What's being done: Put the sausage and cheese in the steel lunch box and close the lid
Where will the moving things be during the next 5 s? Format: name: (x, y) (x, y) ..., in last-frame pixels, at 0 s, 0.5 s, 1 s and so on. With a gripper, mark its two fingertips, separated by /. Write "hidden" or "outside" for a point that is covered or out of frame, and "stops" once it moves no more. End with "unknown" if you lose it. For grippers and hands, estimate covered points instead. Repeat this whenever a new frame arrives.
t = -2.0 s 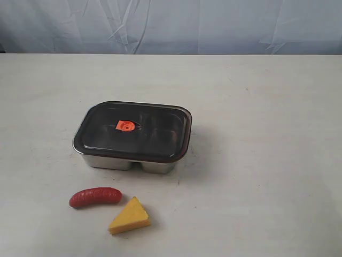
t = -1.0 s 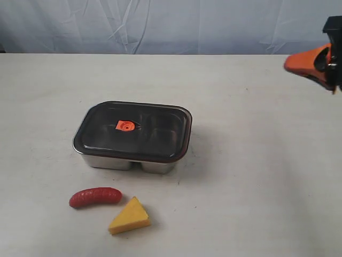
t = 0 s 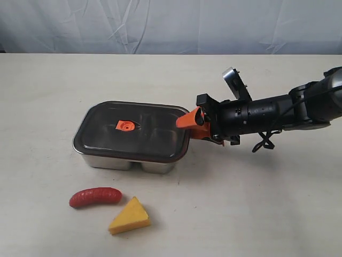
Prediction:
dark translucent lid with orange seal: (133, 131) (128, 128) (133, 123) (176, 116) (219, 109) (242, 134) (234, 163) (228, 168) stops
red sausage: (96, 197) (96, 197) (96, 197) (96, 197) (96, 197) (96, 197) (96, 197) (96, 197) (96, 197) (94, 187) (91, 161)
robot's right gripper: (177, 123)/(187, 133) (177, 123)/(179, 126) (178, 106)/(180, 108) (256, 37)/(260, 37) (263, 84)/(265, 79) (236, 157)/(236, 155) (213, 202)/(217, 178) (167, 213)/(175, 182) (92, 191)/(100, 159) (89, 217)/(94, 186) (93, 216)/(96, 193)

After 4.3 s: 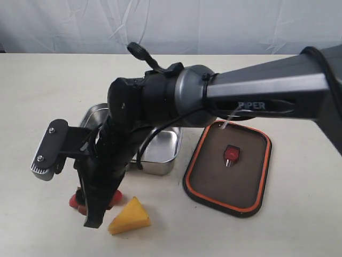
red sausage: (96, 197) (92, 171) (88, 145) (96, 118) (106, 132) (107, 133) hidden hidden hidden (123, 132) (123, 132)
yellow cheese wedge: (130, 217) (130, 217) (130, 217) (130, 217) (130, 217) (130, 217) (130, 217) (133, 221) (138, 224) (145, 146) (156, 134)
robot's right gripper: (83, 211)/(89, 179) (90, 217)/(95, 187) (88, 210)/(91, 191) (99, 126)/(106, 110) (104, 129)/(117, 105) (126, 183)/(134, 154) (121, 245)/(115, 209) (130, 244)/(122, 212) (134, 240)/(129, 216) (130, 147)/(133, 125) (149, 138)/(154, 120)

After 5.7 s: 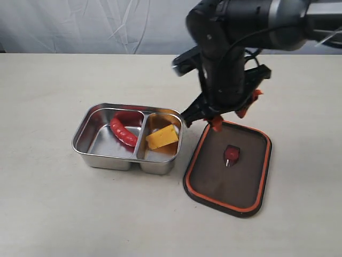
dark translucent lid with orange seal: (228, 168) (228, 168) (228, 168) (231, 173) (258, 152) (277, 108) (240, 105) (206, 104) (191, 106) (169, 106) (162, 100)
robot's left gripper: outside outside outside outside outside outside outside (42, 86)/(43, 86) (110, 88)/(129, 81) (123, 81)/(140, 75) (131, 83)/(136, 82)
robot's right gripper: (213, 129)/(234, 114) (244, 146)/(270, 144) (250, 174)/(276, 173) (263, 180)/(265, 180) (292, 151)/(295, 150) (318, 111)/(321, 111) (295, 106)/(298, 105) (239, 102)/(241, 101) (234, 101)/(236, 100) (215, 100)/(217, 100) (211, 101)/(214, 100)

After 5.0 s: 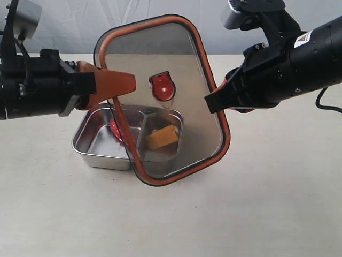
dark translucent lid with orange seal: (162, 100) (142, 84) (111, 70) (125, 52) (133, 55) (131, 82) (118, 103) (117, 116) (124, 123) (128, 129) (129, 130)
yellow cheese wedge: (162, 137) (162, 137) (162, 137) (162, 137) (162, 137) (162, 137) (162, 137) (162, 138) (163, 141) (164, 143) (164, 145)
robot's left gripper: (131, 83)/(136, 82) (118, 68)/(123, 69) (90, 54)/(96, 61) (114, 40)/(120, 50) (107, 42)/(113, 52) (122, 76)/(125, 85) (121, 107)/(123, 115) (133, 121)/(134, 129) (142, 132)/(142, 139) (144, 135)/(146, 161) (145, 139)/(149, 167)
robot's right gripper: (211, 101)/(214, 100) (214, 85)/(243, 78) (193, 30)/(219, 55) outside/(199, 41) outside/(204, 35) outside outside outside outside outside outside

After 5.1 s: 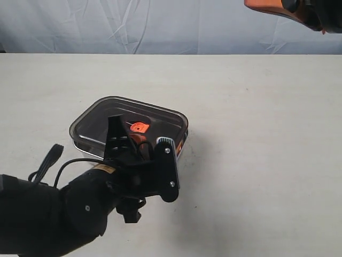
yellow cheese wedge: (165, 146) (165, 149) (163, 150) (161, 151) (160, 151) (160, 151) (164, 154) stops
robot's left gripper: (144, 140)/(148, 168) (138, 144)/(145, 173) (129, 143)/(140, 176) (59, 59)/(60, 59) (81, 76)/(82, 76) (91, 93)/(91, 93) (100, 96)/(100, 96) (114, 74)/(114, 74) (122, 99)/(122, 99) (125, 95)/(126, 95) (135, 75)/(135, 75)
robot's right gripper: outside (251, 0)/(251, 0) (251, 1)/(251, 2) (238, 51)/(238, 51) (235, 60)/(235, 60) (235, 56)/(236, 56) (233, 65)/(234, 65) (204, 110)/(204, 111) (202, 110)/(203, 110) (203, 105)/(203, 105) (204, 98)/(204, 98)

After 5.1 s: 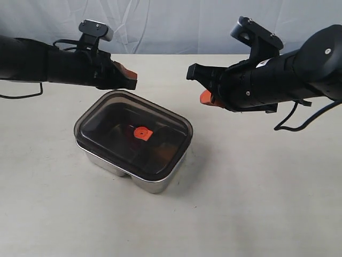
robot's left gripper: (137, 77)/(137, 77) (138, 90)/(138, 90) (140, 98)/(140, 98) (145, 98)/(145, 98) (147, 80)/(148, 80) (152, 90)/(152, 90) (151, 94)/(151, 94) (151, 99)/(151, 99) (147, 105)/(147, 105) (148, 109)/(148, 109) (132, 92)/(133, 92)
robot's right gripper: (204, 99)/(204, 99) (204, 99)/(204, 99) (204, 99)/(204, 99) (205, 95)/(205, 95) (205, 99)/(205, 99) (205, 100)/(205, 100) (204, 102)/(204, 102) (200, 106)/(200, 106) (173, 102)/(173, 102) (188, 102)/(188, 102) (188, 119)/(188, 119)

